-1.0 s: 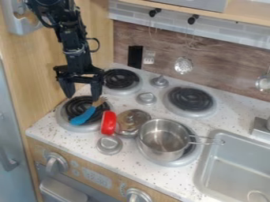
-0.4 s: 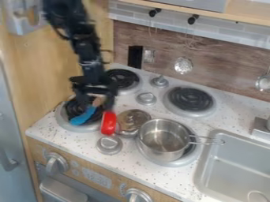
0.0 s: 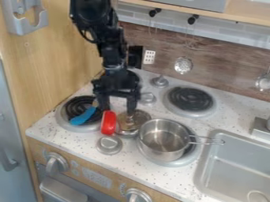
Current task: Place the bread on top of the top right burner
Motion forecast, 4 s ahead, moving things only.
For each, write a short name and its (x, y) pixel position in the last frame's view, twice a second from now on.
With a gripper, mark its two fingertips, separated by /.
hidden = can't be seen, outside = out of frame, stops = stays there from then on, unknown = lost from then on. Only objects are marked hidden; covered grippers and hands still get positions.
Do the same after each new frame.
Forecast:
red round toy food: (108, 123) (110, 123) (120, 122) (122, 106) (144, 86) (165, 95) (174, 94) (183, 94) (193, 97)
silver pot lid: (132, 123) (134, 122) (136, 110) (138, 114) stops
black robot gripper: (105, 112)/(131, 114) (100, 123)/(126, 127) (106, 132)/(129, 136) (111, 117)/(130, 121) (134, 96)/(152, 100) (156, 105)/(173, 109) (165, 104)/(182, 109) (172, 103)/(192, 108) (179, 105)/(204, 109)

